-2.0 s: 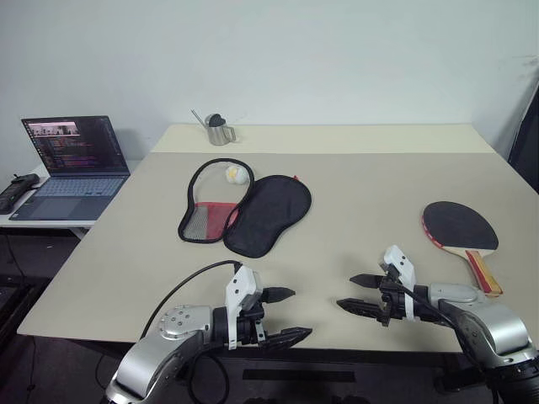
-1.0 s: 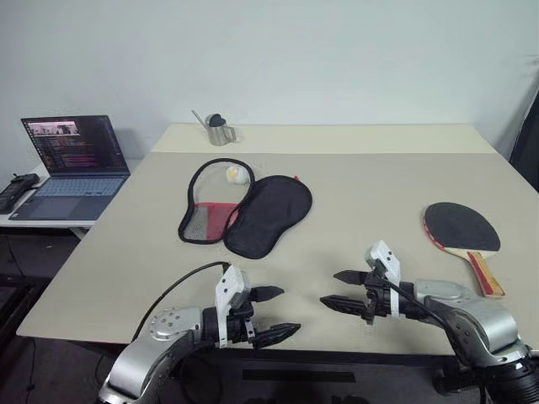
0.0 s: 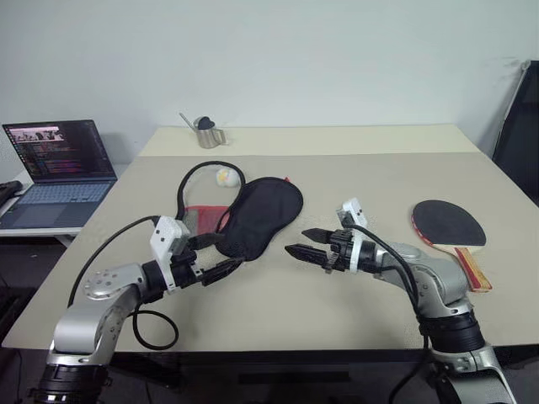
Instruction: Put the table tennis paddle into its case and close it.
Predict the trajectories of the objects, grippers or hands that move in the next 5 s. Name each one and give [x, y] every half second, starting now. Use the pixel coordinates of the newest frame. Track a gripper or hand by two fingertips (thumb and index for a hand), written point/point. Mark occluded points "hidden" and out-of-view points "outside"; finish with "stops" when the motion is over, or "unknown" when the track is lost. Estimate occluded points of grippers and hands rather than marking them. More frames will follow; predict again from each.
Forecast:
black and red paddle case: [236, 210] [234, 210] [231, 210] [227, 210] [225, 211] [235, 212] [239, 214] [237, 214] [237, 214] [237, 214] [254, 213]
table tennis paddle: [451, 235] [451, 235] [449, 233] [443, 230] [437, 227] stops
white plush duck zipper charm: [227, 178] [226, 177] [222, 177] [218, 177] [212, 178] [214, 179] [213, 179] [213, 179] [213, 179] [212, 179] [224, 180]
left gripper: [225, 237]/[244, 259] [195, 230]/[217, 249] [186, 229]/[208, 249] [189, 225]/[211, 246] [196, 223]/[217, 243] [206, 219]/[227, 241] [207, 219]/[228, 242] [205, 220]/[226, 242] [205, 219]/[225, 241] [205, 219]/[225, 240] [219, 214]/[237, 238]
right gripper: [302, 232]/[285, 247] [290, 230]/[269, 240] [273, 230]/[253, 240] [267, 228]/[249, 235] [271, 230]/[260, 236] [283, 234]/[274, 239] [287, 232]/[280, 237] [286, 232]/[277, 237] [282, 232]/[269, 238] [275, 231]/[256, 239] [294, 231]/[282, 238]

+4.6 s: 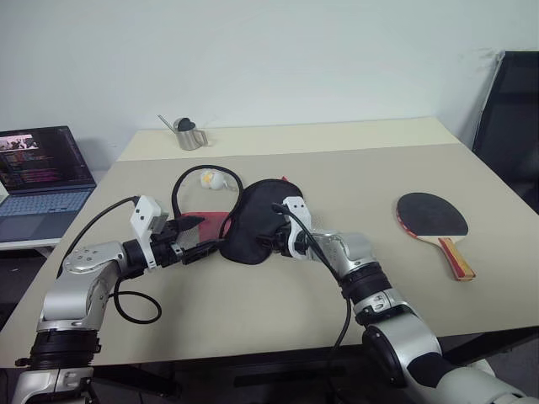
black and red paddle case: [237, 214] [259, 213] [280, 211] [301, 218] [317, 218] [329, 218] [329, 219] [327, 220] stops
table tennis paddle: [435, 226] [437, 227] [439, 227] [444, 230] [452, 233] [453, 233] [453, 233] [449, 232] [448, 231] [446, 231] [443, 230]
white plush duck zipper charm: [212, 179] [227, 180] [242, 180] [259, 184] [273, 185] [285, 186] [285, 186] [282, 186] stops
left gripper: [205, 219]/[225, 240] [223, 213]/[240, 238] [241, 208]/[256, 236] [244, 209]/[259, 237] [250, 210]/[264, 239] [265, 206]/[277, 235] [265, 206]/[279, 234] [279, 207]/[292, 237] [289, 204]/[301, 236] [290, 203]/[301, 235] [285, 205]/[296, 237]
right gripper: [272, 231]/[255, 239] [299, 231]/[288, 237] [327, 232]/[322, 236] [352, 238]/[347, 241] [371, 236]/[366, 239] [387, 235]/[380, 239] [404, 224]/[383, 233] [441, 216]/[417, 234] [465, 225]/[440, 250] [465, 230]/[443, 254] [461, 232]/[444, 252]

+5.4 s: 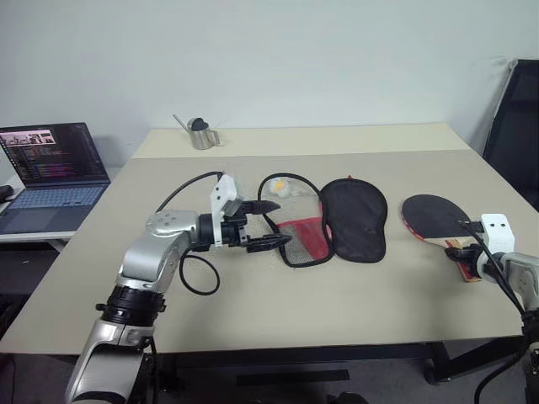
black and red paddle case: [323, 220] [326, 220] [328, 220] [323, 220] [320, 220] [320, 220] [320, 220] [324, 220] [337, 217] [350, 214] [360, 215]
table tennis paddle: [440, 229] [400, 208] [359, 199] [352, 205] [349, 209] [349, 210] [351, 210] [355, 211] stops
left gripper: [281, 206]/[293, 237] [269, 206]/[282, 236] [261, 205]/[275, 236] [261, 205]/[275, 235] [261, 205]/[276, 235] [262, 205]/[276, 235] [249, 201]/[267, 227] [221, 205]/[244, 221] [263, 200]/[285, 218] [304, 195]/[326, 215] [325, 192]/[346, 212]
right gripper: [458, 233]/[445, 251] [417, 219]/[404, 232] [375, 211]/[363, 221] [363, 216]/[351, 226] [362, 219]/[349, 230] [364, 221]/[345, 234] [364, 199]/[337, 218] [376, 194]/[350, 211] [399, 189]/[372, 205] [423, 184]/[394, 200] [434, 186]/[405, 200]

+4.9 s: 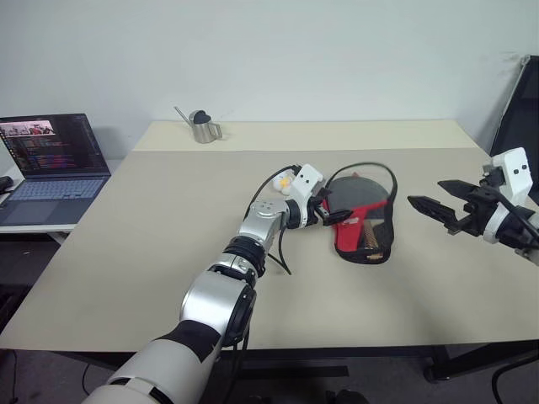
black and red paddle case: [360, 215] [359, 216] [359, 217] [353, 216] [345, 216] [342, 215] [331, 220] [294, 250] [306, 269] [311, 283] [312, 283]
table tennis paddle: [360, 211] [360, 211] [360, 211] [354, 211] [346, 210] [343, 210] [332, 214] [296, 242] [307, 259] [312, 272] [313, 272]
white plush duck zipper charm: [284, 183] [284, 183] [284, 183] [278, 184] [272, 185] [269, 186] [266, 186] [272, 188] [279, 200] [276, 209] [276, 209]
left gripper: [332, 192]/[354, 211] [298, 192]/[316, 214] [269, 192]/[285, 215] [268, 192]/[286, 215] [269, 192]/[286, 215] [270, 190]/[288, 215] [251, 220]/[264, 245] [257, 252]/[263, 284] [256, 269]/[261, 305] [259, 275]/[262, 312] [258, 277]/[261, 313]
right gripper: [437, 183]/[408, 198] [420, 199]/[393, 211] [404, 213]/[379, 223] [392, 217]/[366, 226] [379, 219]/[357, 225] [358, 222]/[351, 226] [341, 230]/[335, 233] [302, 261]/[297, 265] [321, 279]/[316, 284] [328, 297]/[323, 302] [335, 295]/[326, 300]

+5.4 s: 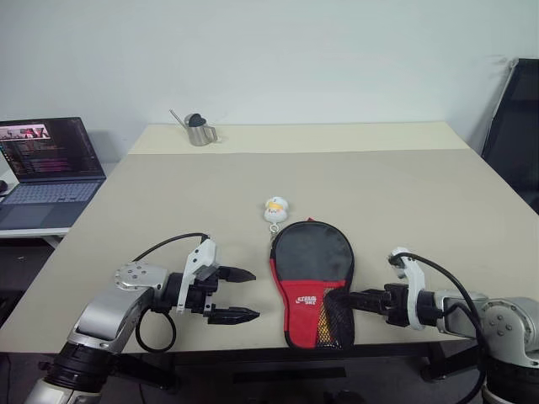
white plush duck zipper charm: [276, 210] [275, 210] [275, 210] [275, 210] [275, 210] [280, 209] [284, 210] [285, 212] [290, 210] [300, 205] hidden
left gripper: [256, 278]/[260, 314] [253, 260]/[261, 291] [247, 237]/[260, 263] [244, 214]/[263, 236] [261, 195]/[282, 212] [273, 202]/[293, 216] [278, 208]/[293, 216] [278, 212]/[289, 218] [283, 210]/[293, 215] [294, 204]/[302, 208] [313, 205]/[319, 209]
right gripper: [340, 294]/[328, 299] [334, 279]/[317, 291] [317, 262]/[299, 278] [304, 248]/[283, 268] [312, 243]/[290, 262] [315, 245]/[293, 263] [320, 247]/[298, 263] [322, 250]/[300, 266] [321, 253]/[300, 269] [320, 256]/[300, 272] [322, 261]/[301, 277]

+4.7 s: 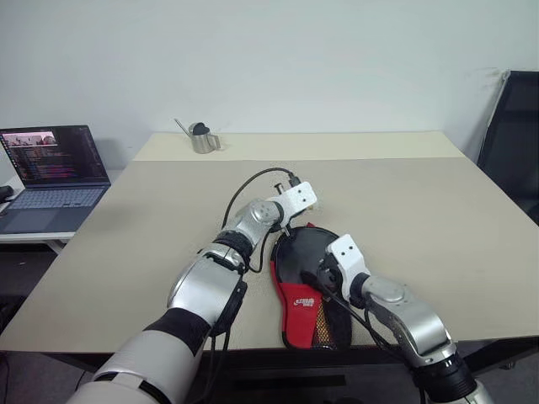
white plush duck zipper charm: [306, 203] hidden hidden hidden hidden [328, 214] [327, 214] [325, 214] [325, 213] [325, 211] [329, 209]
left gripper: [301, 203]/[307, 207] [322, 206]/[327, 210] [326, 210]/[332, 215] [322, 214]/[328, 221] [309, 218]/[317, 232] [296, 221]/[305, 244] [295, 233]/[308, 258] [300, 251]/[318, 273] [301, 254]/[317, 276] stops
right gripper: [320, 257]/[300, 273] [323, 264]/[302, 280] [322, 265]/[301, 280] [321, 263]/[301, 278] [332, 254]/[312, 273] [343, 245]/[322, 268] [354, 221]/[334, 240] [348, 195]/[326, 205] [330, 202]/[311, 209] [325, 206]/[313, 213] [326, 207]/[319, 211]
human hand: outside [8, 176]/[40, 192] [6, 196]/[36, 203] [1, 207]/[17, 210] outside outside outside outside outside outside outside

